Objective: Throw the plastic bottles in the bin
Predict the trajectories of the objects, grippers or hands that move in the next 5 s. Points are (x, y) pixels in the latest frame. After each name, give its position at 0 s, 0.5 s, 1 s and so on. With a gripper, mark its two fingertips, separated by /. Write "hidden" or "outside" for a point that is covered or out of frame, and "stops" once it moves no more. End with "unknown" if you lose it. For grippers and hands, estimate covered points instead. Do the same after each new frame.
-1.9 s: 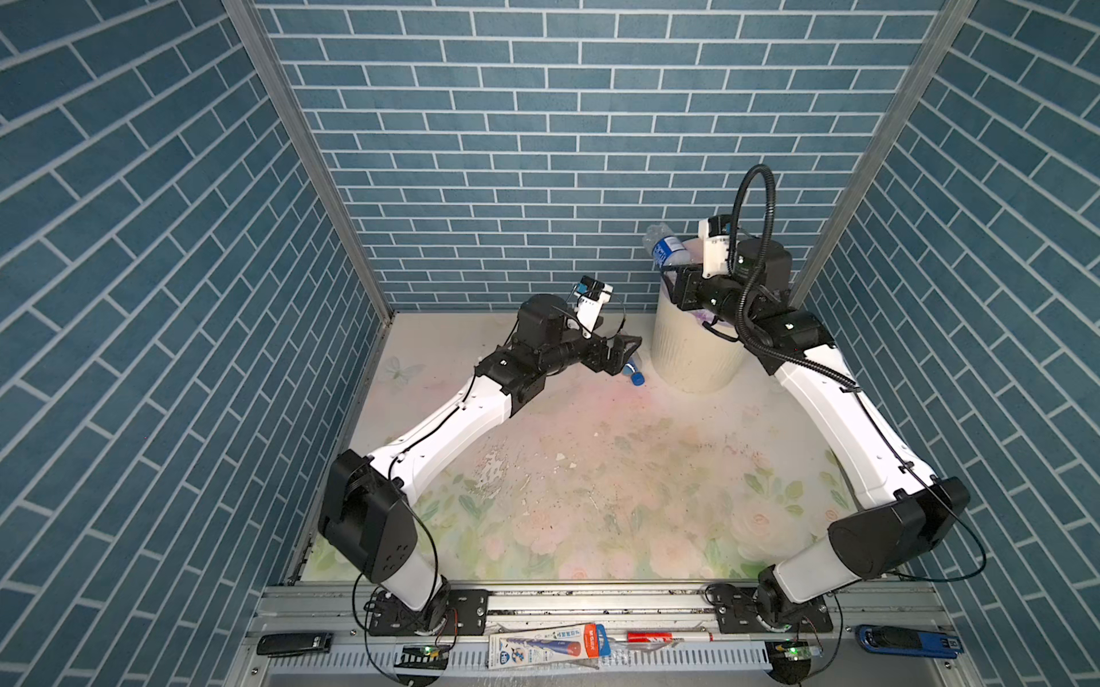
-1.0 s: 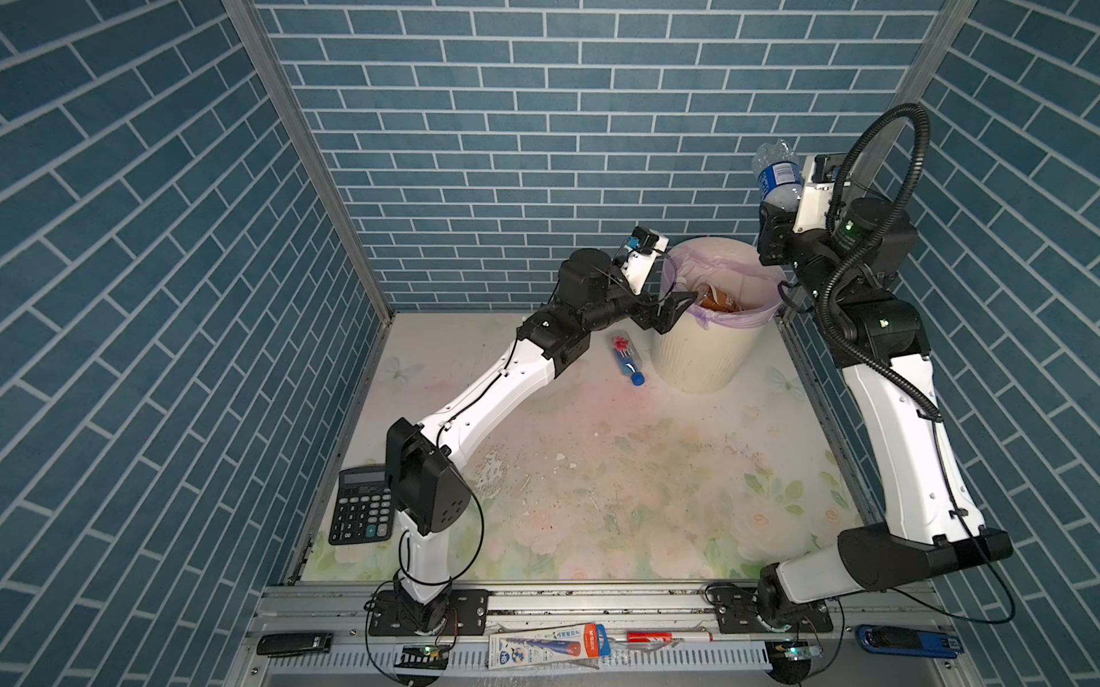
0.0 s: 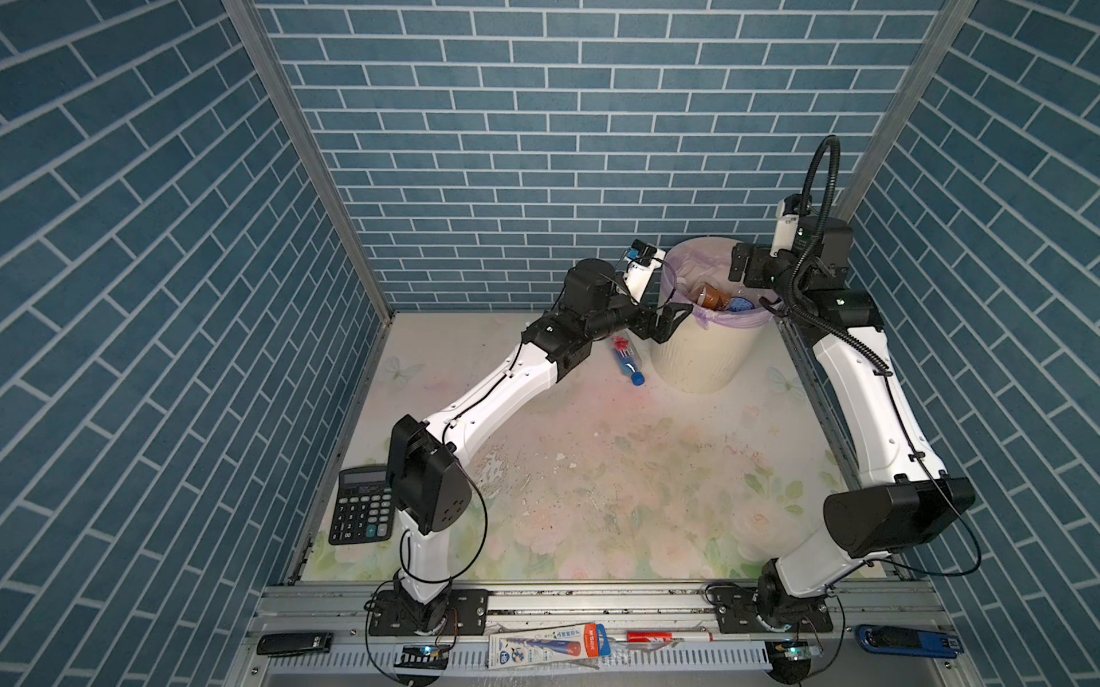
blue-capped bottle with red flower label: (627, 359) (627, 359) (627, 359) (627, 359) (626, 359) (613, 364) (602, 374) (600, 375) stops
robot's left gripper: (656, 285)/(691, 308) (622, 296)/(661, 308) (536, 357)/(564, 340) (510, 368)/(534, 345) (515, 376)/(538, 352) (513, 379)/(535, 354) (492, 378)/(513, 350) (539, 368)/(566, 348) (576, 372)/(610, 363) (578, 380)/(613, 375) (579, 382)/(607, 381)
robot's right gripper: (734, 250)/(786, 253) (725, 252)/(775, 255) (620, 310)/(662, 300) (595, 360)/(630, 348) (603, 356)/(638, 345) (595, 366)/(628, 354) (579, 365)/(614, 350) (608, 345)/(648, 330) (655, 322)/(702, 307) (668, 330)/(716, 316) (666, 335)/(713, 321)

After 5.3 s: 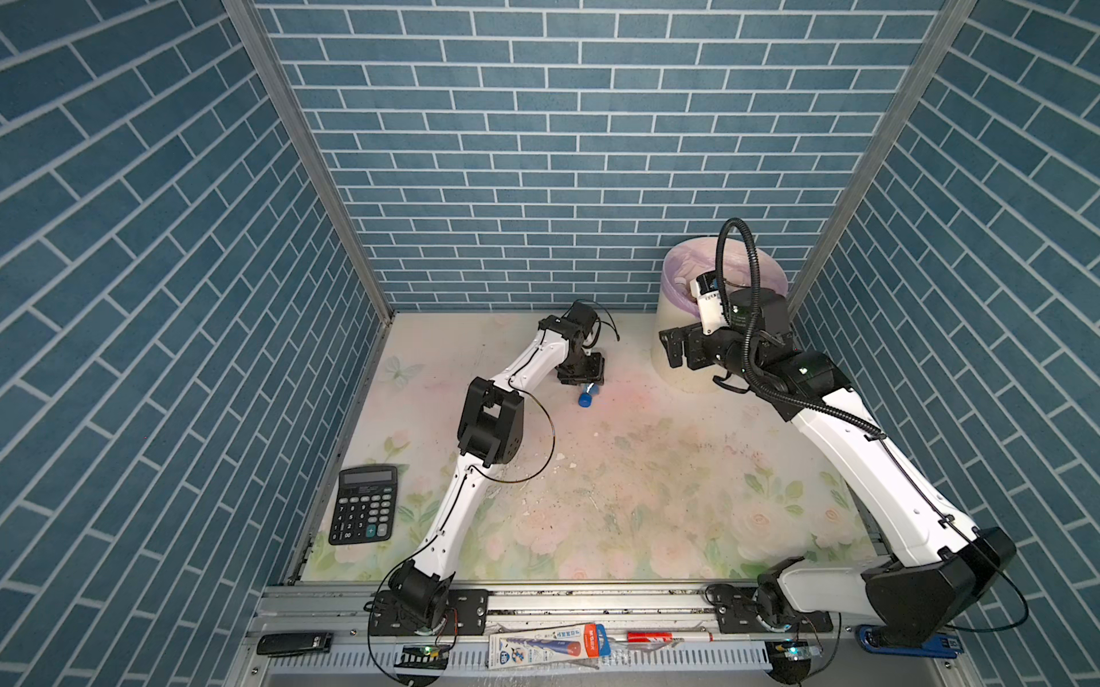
blue-capped bottle with red flower label: (591, 378) (585, 360) (575, 342) (576, 357) (582, 362) (584, 362) (587, 366) (591, 366) (596, 361) (600, 356) (600, 352)
robot's left gripper: (581, 383)/(602, 382) (582, 367)/(598, 361) (578, 347)/(589, 341) (573, 361)/(584, 355) (581, 371)/(593, 366) (583, 368)/(596, 365) (582, 372)/(596, 369) (585, 371)/(601, 368) (584, 368)/(603, 366) (588, 368)/(609, 365) (594, 367)/(608, 365)
robot's right gripper: (663, 334)/(708, 322) (646, 336)/(689, 328) (612, 335)/(648, 338) (579, 322)/(609, 329) (569, 327)/(596, 333) (565, 332)/(586, 337) (569, 335)/(584, 339) (580, 333)/(594, 338) (590, 326)/(604, 332) stops

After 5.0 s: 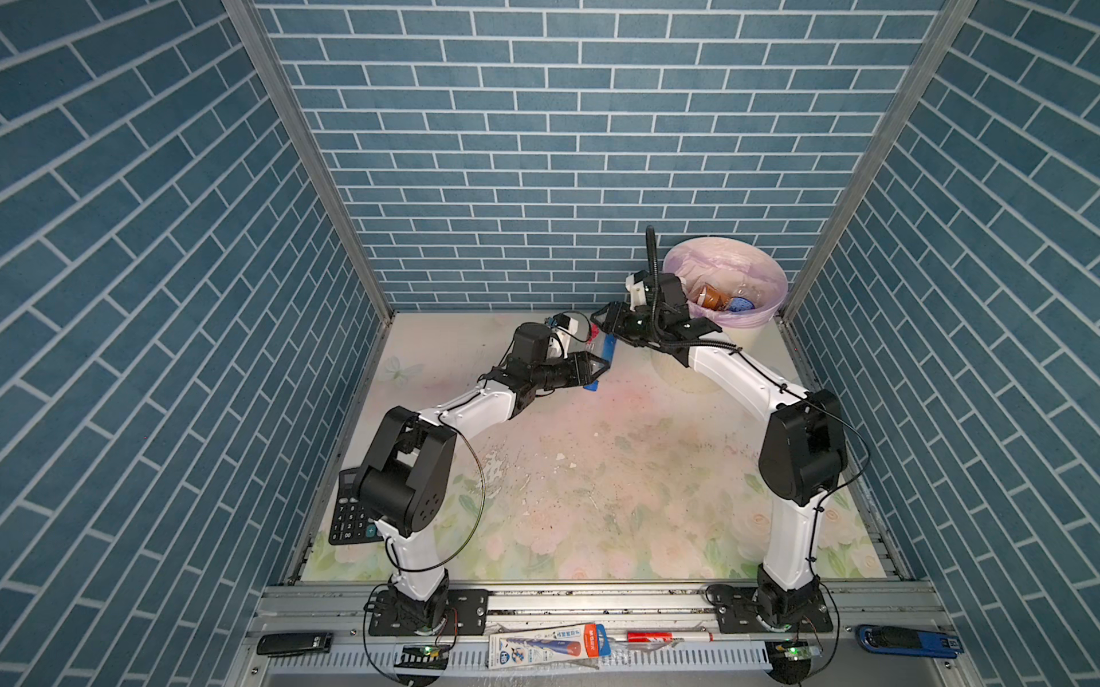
blue-capped bottle with red flower label: (600, 352) (598, 351) (596, 351) (595, 352) (597, 353) (615, 326) (709, 251) (732, 248) (692, 291) stops
robot's left gripper: (594, 367)/(608, 365) (592, 366)/(607, 363) (591, 366)/(606, 363) (590, 367)/(606, 364) (588, 368)/(609, 364) (576, 366)/(606, 363) (593, 304)/(629, 312) (626, 297)/(663, 314) (623, 312)/(660, 328) (615, 320)/(653, 336) (513, 316)/(559, 326)
robot's right gripper: (590, 318)/(606, 326) (590, 324)/(609, 334) (590, 329)/(604, 335) (582, 335)/(601, 343) (584, 339)/(598, 345) (599, 321)/(613, 326) (674, 234)/(691, 236) (754, 204)/(791, 214) (727, 241)/(769, 257) (735, 251)/(778, 266) (783, 320)/(835, 338)

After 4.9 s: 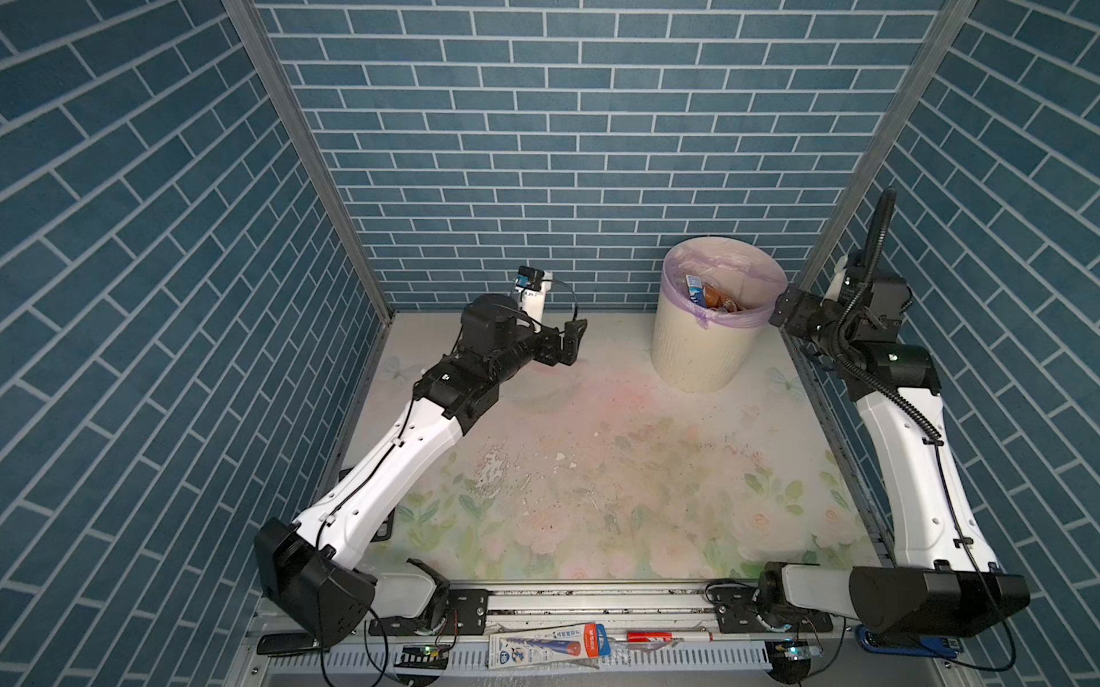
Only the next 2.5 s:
robot's left gripper: (543, 310)/(587, 324) (452, 384)/(496, 385) (407, 387)/(451, 383) (419, 405)/(463, 402) (424, 409)/(467, 407) (432, 405)/(473, 405)
robot's right gripper: (778, 298)/(830, 316) (772, 392)/(821, 409) (753, 413)/(799, 427) (746, 401)/(792, 413) stops

